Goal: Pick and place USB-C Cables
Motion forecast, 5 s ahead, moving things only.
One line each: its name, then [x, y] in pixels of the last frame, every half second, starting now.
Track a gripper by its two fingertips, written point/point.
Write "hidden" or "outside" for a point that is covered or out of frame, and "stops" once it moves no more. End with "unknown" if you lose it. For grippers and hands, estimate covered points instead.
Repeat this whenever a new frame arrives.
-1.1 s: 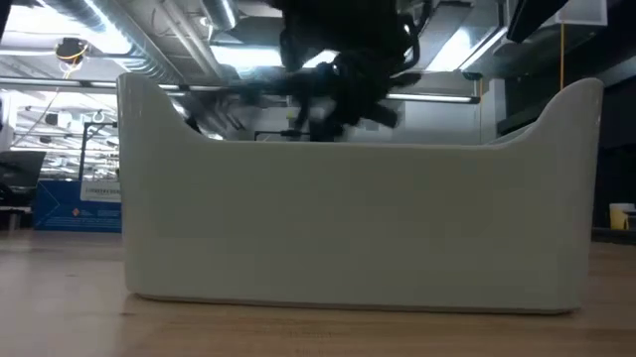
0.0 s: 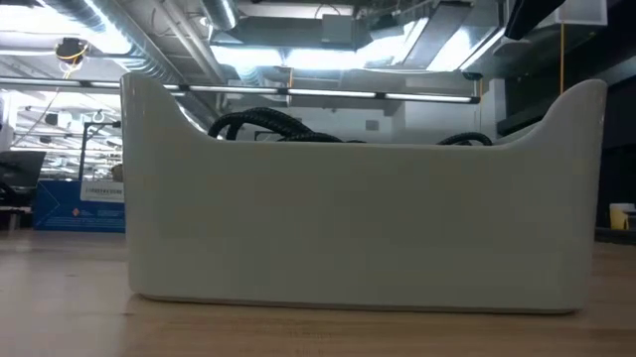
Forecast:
robot's left gripper: outside outside outside outside outside [153, 36]/[139, 24] [170, 59]/[160, 50] [166, 96]/[158, 88] [145, 77]/[134, 68] [144, 88]/[134, 79] [145, 93]/[137, 83]
robot's right gripper: [515, 44]/[512, 44] outside [533, 38]/[527, 39] outside [531, 3]/[510, 22] [559, 16]/[538, 34] [573, 17]/[552, 33] [586, 30]/[564, 46] [587, 31]/[565, 47] [573, 50]/[555, 63] [552, 69]/[538, 81]

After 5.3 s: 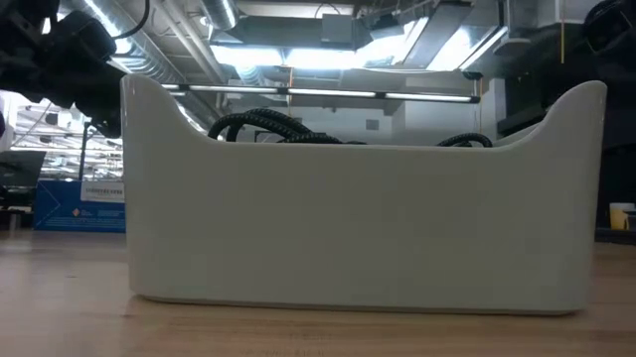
robot's right gripper: [555, 73]/[538, 85] [570, 42]/[548, 54] [560, 61]/[540, 71] stops

